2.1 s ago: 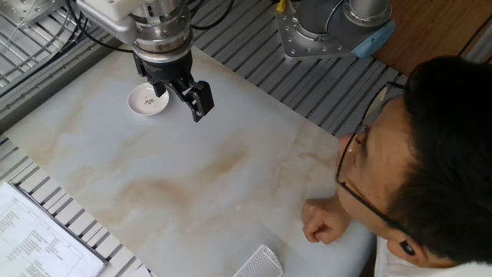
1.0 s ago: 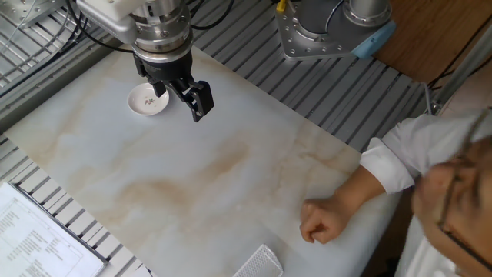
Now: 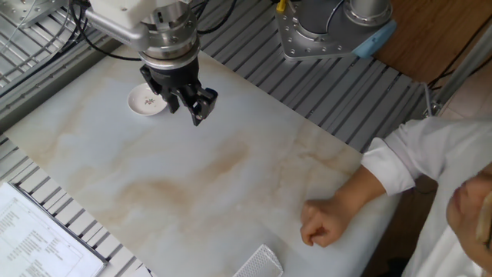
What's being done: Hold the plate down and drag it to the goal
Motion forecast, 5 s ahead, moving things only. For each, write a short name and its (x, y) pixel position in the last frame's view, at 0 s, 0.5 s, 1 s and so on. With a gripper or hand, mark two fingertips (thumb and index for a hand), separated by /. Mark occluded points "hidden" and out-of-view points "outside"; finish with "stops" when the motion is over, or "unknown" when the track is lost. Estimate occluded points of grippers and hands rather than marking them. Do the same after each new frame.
small white plate with floral print: (148, 99) (148, 99) (148, 99) (148, 99) (152, 103) (168, 117) (178, 135) (178, 134) (178, 134) (178, 135) (181, 144)
human hand: (314, 239)/(310, 245) (294, 220)/(290, 224) (204, 112)/(202, 105) (163, 85)/(156, 83) (167, 90)/(163, 88) (181, 103)/(180, 98) (191, 122)/(191, 110) (189, 121)/(190, 111) (188, 121)/(190, 113) (200, 121)/(199, 114) outside
gripper: (198, 119)/(176, 108) (190, 108)/(168, 98) (188, 102)/(167, 92) (184, 112)/(163, 102) (188, 123)/(167, 112) (190, 131)/(171, 120) (185, 130)/(165, 119) (176, 129)/(156, 120) (163, 125)/(163, 125) stops

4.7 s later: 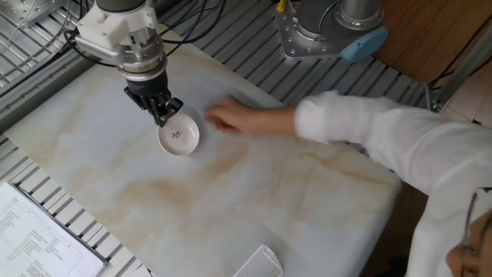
small white plate with floral print: (178, 135) (183, 150) (187, 162) (188, 179) (192, 197) (201, 211) (208, 219) (211, 222) (206, 221) (203, 221) (200, 220)
gripper: (163, 125)/(163, 124) (166, 132)/(165, 131) (172, 156)/(172, 156) (174, 166)/(173, 166) (175, 185)/(175, 185) (186, 204)/(185, 204) (195, 206)/(194, 206) (195, 210)/(194, 210) (190, 211)/(190, 210) (190, 198)/(189, 198) (186, 196)/(185, 195)

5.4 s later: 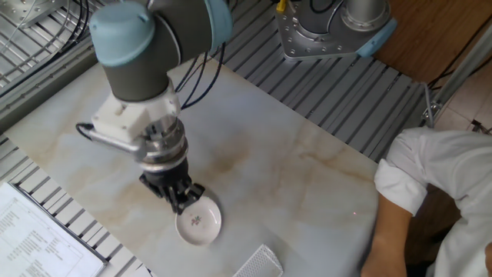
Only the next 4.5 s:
small white plate with floral print: (198, 220) (205, 235) (213, 249) (219, 250) (229, 257) (240, 266) (240, 267) (237, 265) stops
gripper: (181, 210)/(181, 210) (186, 231)/(185, 230) (193, 240)/(193, 240) (199, 239)/(198, 239) (210, 247)/(210, 247) (222, 256)/(221, 256) (240, 266)/(215, 251) (236, 261)/(210, 248) (211, 233)/(196, 228) (188, 205)/(187, 205)

